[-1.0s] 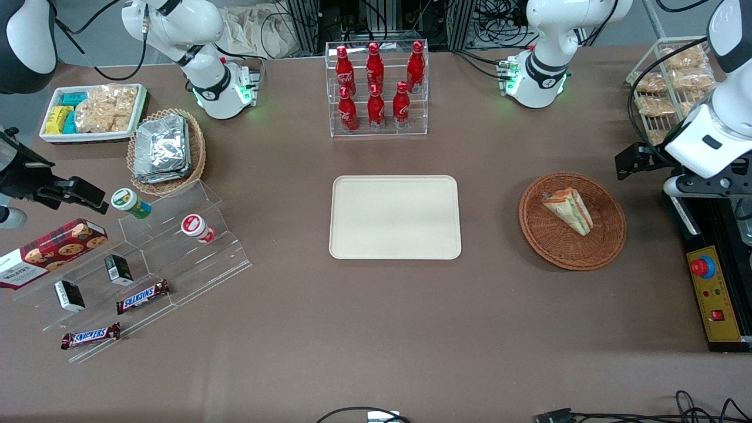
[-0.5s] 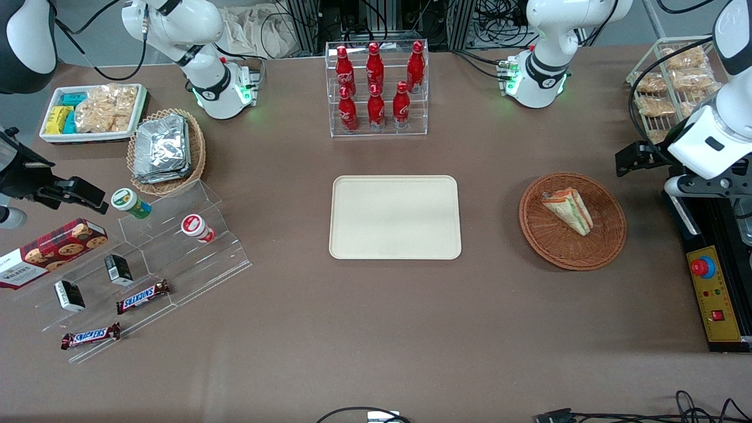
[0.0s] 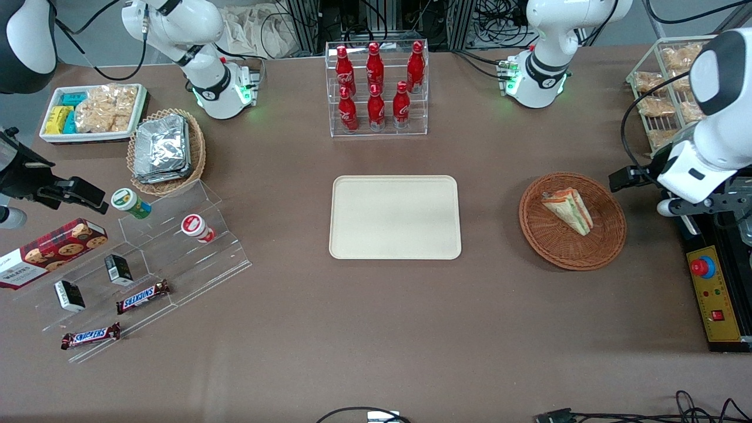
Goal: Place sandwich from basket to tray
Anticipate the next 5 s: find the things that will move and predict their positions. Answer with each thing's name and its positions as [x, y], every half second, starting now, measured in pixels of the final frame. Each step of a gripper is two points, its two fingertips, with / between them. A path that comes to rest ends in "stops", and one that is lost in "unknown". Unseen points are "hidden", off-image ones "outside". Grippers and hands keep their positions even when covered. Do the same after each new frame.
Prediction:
triangular sandwich: [570, 210] [570, 210] [570, 210] [570, 210] [570, 210] [570, 210] [577, 210] [552, 217] [512, 220] [483, 219] [458, 216]
gripper: [613, 188]/[656, 183] [594, 193]/[627, 182] [581, 202]/[608, 185] [567, 207]/[590, 189] [559, 212]/[581, 194] [558, 210]/[573, 199] [570, 205]/[578, 200] [552, 206]/[559, 203] [504, 207]/[511, 206] [462, 205]/[468, 206] [432, 200]/[437, 201]

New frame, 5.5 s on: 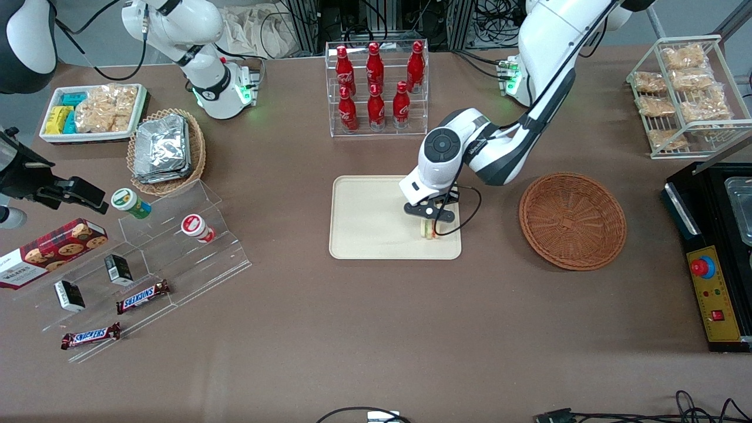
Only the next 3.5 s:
gripper: [429, 202]/[434, 203] [428, 200]/[433, 201] [420, 204]/[445, 207] [440, 222]/[475, 221] [494, 234]/[530, 226] [539, 215]/[580, 210] [584, 201]/[629, 195] [614, 181]/[663, 182]

